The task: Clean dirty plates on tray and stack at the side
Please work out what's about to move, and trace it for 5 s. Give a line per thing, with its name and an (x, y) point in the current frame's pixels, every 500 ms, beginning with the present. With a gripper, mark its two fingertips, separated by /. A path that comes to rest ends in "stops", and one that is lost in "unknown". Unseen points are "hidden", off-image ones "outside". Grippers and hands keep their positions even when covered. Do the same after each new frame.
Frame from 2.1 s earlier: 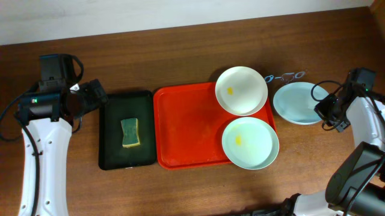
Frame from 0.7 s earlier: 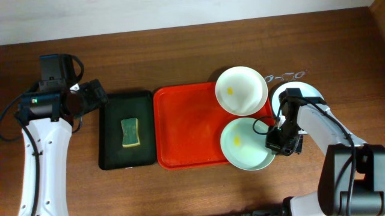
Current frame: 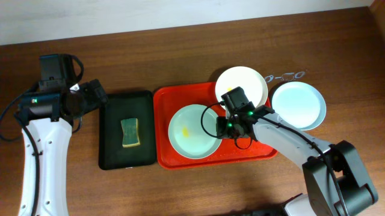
green and yellow sponge: (131, 133) (131, 133) (131, 133) (131, 133) (131, 133) (131, 133) (131, 133) (130, 132) (134, 124) (140, 118) (146, 117)
robot's left gripper: (68, 110)/(99, 95) (68, 110)/(99, 95) (131, 114)/(131, 114) (132, 131)/(150, 128) (121, 131)/(138, 128) (121, 133)/(136, 130) (121, 131)/(137, 128) (125, 134)/(134, 131) (130, 115)/(130, 115) (142, 114)/(142, 114) (143, 109)/(143, 109)

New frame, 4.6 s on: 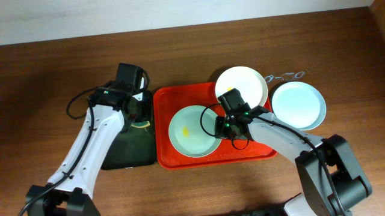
green and yellow sponge: (140, 118) (147, 117) (153, 116) (153, 116) (153, 116) (157, 117) (168, 123) (178, 129) (182, 129) (184, 129) (192, 129)
robot's left gripper: (140, 114)/(140, 114) (148, 110)/(148, 110) (154, 111)/(154, 111) (154, 111)/(154, 111) (154, 111)/(154, 111) (157, 112)/(157, 112) (175, 123)/(175, 123) (180, 128)/(180, 128) (197, 131)/(197, 131) (188, 124)/(188, 124) (197, 133)/(197, 133)
robot's right gripper: (221, 133)/(221, 133) (208, 130)/(232, 133) (207, 130)/(232, 133) (207, 130)/(232, 133) (207, 130)/(232, 133) (220, 132)/(220, 132) stops

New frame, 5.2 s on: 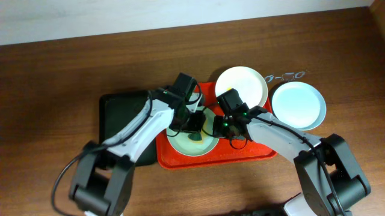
green and yellow sponge: (197, 130) (185, 128) (186, 125) (180, 125) (186, 131) (139, 125) (131, 129) (135, 137) stops
robot's left gripper: (199, 130)/(199, 130) (186, 128)/(186, 128) (187, 123)/(187, 123) (180, 124)/(180, 124) (191, 136)/(191, 136) (133, 118)/(133, 118) (130, 138)/(130, 138) (126, 134)/(141, 133) (88, 115)/(118, 105) stops

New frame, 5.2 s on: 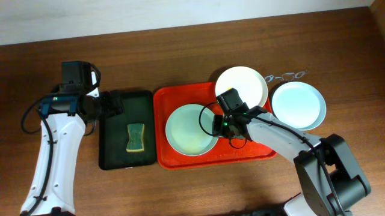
pale green plate: (192, 130) (190, 129) (186, 127) (169, 120) (155, 102) (129, 93) (121, 90) (116, 88) (121, 102) (146, 119) (204, 102)
robot's left gripper: (88, 115)/(118, 105) (88, 115)/(118, 105) (88, 115)/(118, 105) (88, 115)/(118, 105) (35, 110)/(70, 91) (32, 112)/(67, 93) stops
robot's right gripper: (218, 131)/(218, 131) (218, 131)/(218, 131) (214, 128)/(214, 128) (196, 121)/(196, 121) (181, 105)/(181, 105) (156, 85)/(156, 85) (135, 75)/(135, 75) (130, 76)/(130, 76) (140, 87)/(140, 87) (167, 99)/(167, 99) (273, 90)/(273, 91)

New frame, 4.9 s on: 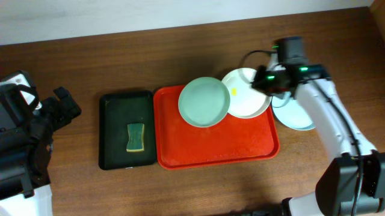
pale green plate: (204, 102) (204, 103) (213, 102) (257, 89) (298, 86) (318, 106) (301, 106) stops
robot's right gripper: (258, 85)/(258, 85) (232, 100)/(247, 101) (228, 104)/(228, 104) (229, 94)/(229, 94) (344, 112)/(345, 112) (334, 122)/(334, 122) (322, 117)/(332, 129) (280, 109)/(296, 116) (257, 113)/(275, 117) (230, 130)/(256, 129) (230, 131)/(256, 130)

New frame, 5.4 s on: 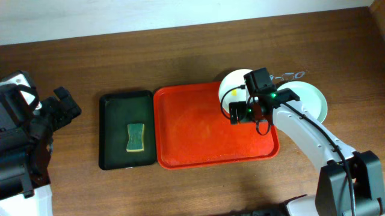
white plate: (245, 94) (245, 94) (245, 94) (243, 94) (217, 112) (205, 127) stops
robot's right gripper: (232, 115)/(260, 113) (267, 76)/(287, 76) (264, 91)/(274, 91) (268, 94)/(269, 94) (242, 109)/(242, 109) (229, 121)/(230, 120) (222, 126)/(247, 120) (228, 127)/(228, 127) (222, 132)/(222, 132) (231, 123)/(241, 124) (227, 129)/(233, 130)

